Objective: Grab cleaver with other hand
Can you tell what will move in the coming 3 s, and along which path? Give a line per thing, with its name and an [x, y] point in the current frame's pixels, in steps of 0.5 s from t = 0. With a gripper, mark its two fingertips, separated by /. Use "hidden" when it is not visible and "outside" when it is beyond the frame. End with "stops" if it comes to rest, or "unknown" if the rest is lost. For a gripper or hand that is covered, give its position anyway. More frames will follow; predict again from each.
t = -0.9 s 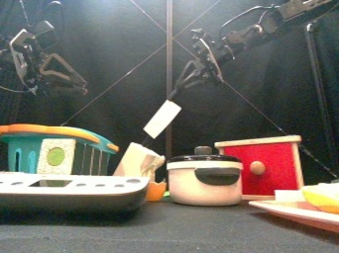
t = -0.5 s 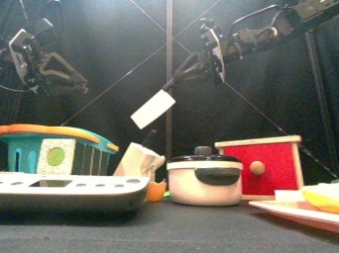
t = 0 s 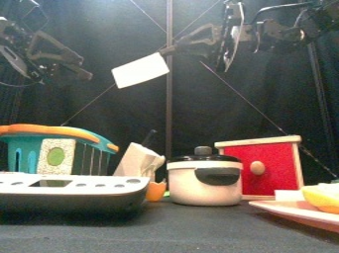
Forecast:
white cleaver with black handle: [144, 68] [135, 63] [130, 68] [130, 66] [128, 71] [121, 78] [117, 82]
left gripper: [83, 61]/[91, 77] [93, 59]/[102, 81] [102, 60]/[105, 80] [108, 71]/[108, 74] [108, 75]/[107, 78] [103, 75]/[102, 78] [100, 75]/[100, 78]
right gripper: [173, 48]/[174, 52] [169, 40]/[172, 44] [166, 42]/[167, 48] [164, 41]/[165, 46] [162, 47]/[164, 52] [161, 68]/[163, 72] [161, 80]/[163, 85]

